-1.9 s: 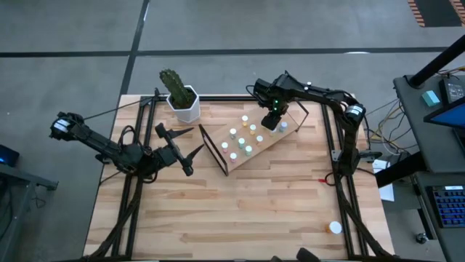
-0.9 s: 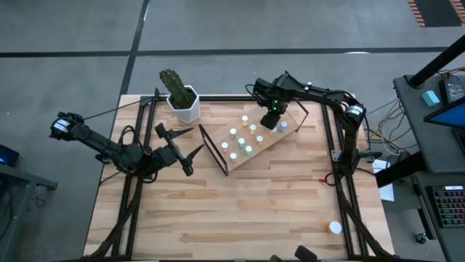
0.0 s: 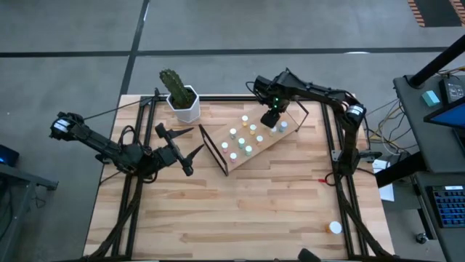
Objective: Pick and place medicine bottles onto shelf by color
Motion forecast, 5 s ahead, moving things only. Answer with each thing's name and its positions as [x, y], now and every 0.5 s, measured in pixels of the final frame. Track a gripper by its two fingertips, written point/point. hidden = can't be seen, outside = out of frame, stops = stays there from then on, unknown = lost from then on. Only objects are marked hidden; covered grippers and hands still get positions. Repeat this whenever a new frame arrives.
robot's left gripper: [194, 128]/[204, 143] [207, 156]/[209, 175] [214, 159]/[215, 177] [214, 156]/[216, 175] [214, 155]/[216, 174] stops
robot's right gripper: [274, 119]/[278, 113] [260, 127]/[262, 121] [258, 151]/[258, 142] [259, 152]/[259, 144] [245, 155]/[244, 147] [238, 150]/[238, 146] [248, 146]/[248, 146] [262, 167]/[262, 167] [273, 178]/[273, 178] [308, 201]/[308, 201] [329, 230]/[329, 230]

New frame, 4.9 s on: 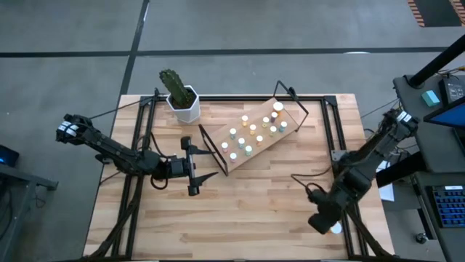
orange pill bottle with white cap: [333, 228] [333, 228] [333, 228] [333, 228] [333, 228] [333, 228] [333, 230] [330, 237] hidden [327, 232] hidden
robot's right gripper: [324, 228]/[324, 228] [328, 222]/[329, 221] [330, 230]/[337, 224] [335, 233]/[344, 226] [333, 230]/[342, 223] [331, 228]/[340, 221] [329, 231]/[339, 225] [331, 235]/[340, 229] [329, 230]/[333, 220] [331, 239]/[330, 228] [325, 235]/[324, 226]

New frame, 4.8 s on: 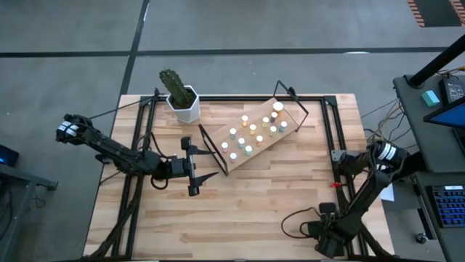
orange pill bottle with white cap: hidden hidden [264, 188] [259, 191] [257, 189] [259, 186] [258, 186] [253, 193] [251, 198] [248, 195] [244, 199]
robot's left gripper: [216, 153]/[218, 171] [216, 153]/[218, 171] [219, 164]/[221, 181] [220, 172]/[220, 189] [220, 171]/[220, 188] [227, 179]/[229, 195] [247, 187]/[250, 202] [248, 190]/[253, 203] [245, 188]/[248, 201] [246, 192]/[247, 199] [243, 194]/[245, 202]
robot's right gripper: [330, 237]/[328, 228] [290, 211]/[290, 202] [260, 194]/[259, 186] [257, 194]/[254, 187] [257, 196]/[253, 186] [264, 188]/[263, 178] [269, 178]/[269, 176] [261, 190]/[261, 190] [256, 196]/[256, 196] [259, 198]/[259, 198] [264, 204]/[264, 204]

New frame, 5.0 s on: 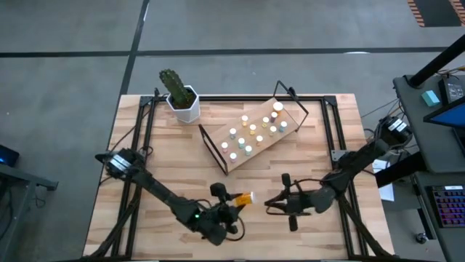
orange pill bottle with white cap: [244, 199] [241, 203] [239, 207] [238, 209] [238, 209] [247, 201] [256, 172] [260, 128] [280, 113] [287, 112] [287, 115]
robot's left gripper: [243, 194]/[245, 202] [239, 205]/[240, 215] [237, 203]/[238, 213] [237, 202]/[238, 212] [237, 202]/[238, 213] [236, 199]/[238, 216] [228, 191]/[230, 208] [221, 176]/[224, 193] [216, 164]/[220, 181] [216, 155]/[221, 173] [217, 155]/[222, 172]
robot's right gripper: [264, 204]/[264, 204] [262, 209]/[262, 208] [254, 220]/[252, 203] [243, 217]/[243, 200] [242, 215]/[242, 203] [244, 214]/[245, 202] [256, 180]/[259, 169] [255, 128]/[259, 118] [277, 112]/[283, 105] [287, 113]/[294, 107] [285, 116]/[291, 110]

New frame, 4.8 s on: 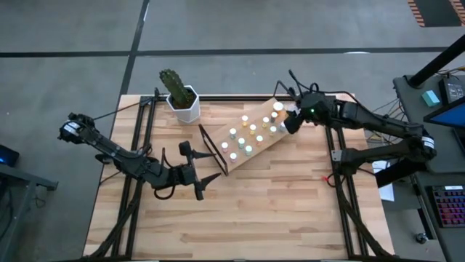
orange pill bottle with white cap: [288, 111] [284, 121] [281, 130] [280, 133] [281, 132] [284, 130] [286, 129] [289, 125] stops
robot's left gripper: [217, 156]/[221, 173] [217, 153]/[222, 170] [222, 168]/[222, 186] [210, 163]/[209, 173] [212, 173]/[212, 173] [205, 167]/[205, 167] [198, 164]/[198, 164] [199, 160]/[199, 160] stops
robot's right gripper: [287, 111]/[294, 105] [282, 119]/[288, 113] [278, 133]/[283, 125] [278, 136]/[282, 127] [276, 135]/[280, 126] [274, 135]/[278, 126] [278, 137]/[283, 129] [286, 127]/[293, 120] [290, 121]/[298, 116] [293, 124]/[301, 120] [289, 124]/[297, 120]

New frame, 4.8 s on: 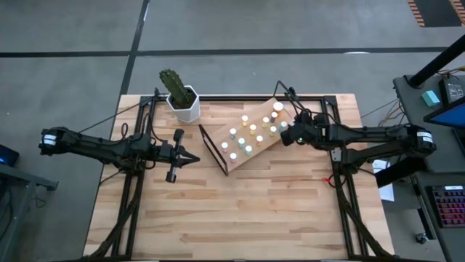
robot's left gripper: [200, 159]/[200, 159] [200, 159]/[200, 159] [200, 159]/[200, 159] [200, 158]/[200, 158] [200, 158]/[200, 158] [200, 158]/[200, 158] [200, 158]/[200, 158] [200, 158]/[200, 158] [200, 158]/[200, 158] [190, 149]/[190, 149] [192, 149]/[192, 149]
robot's right gripper: [289, 125]/[296, 121] [288, 125]/[296, 121] [285, 125]/[294, 121] [285, 124]/[295, 119] [286, 134]/[292, 127] [293, 134]/[293, 134] [291, 133]/[291, 133] [292, 129]/[292, 129] [290, 126]/[290, 126] [277, 116]/[277, 116] [279, 121]/[282, 118]

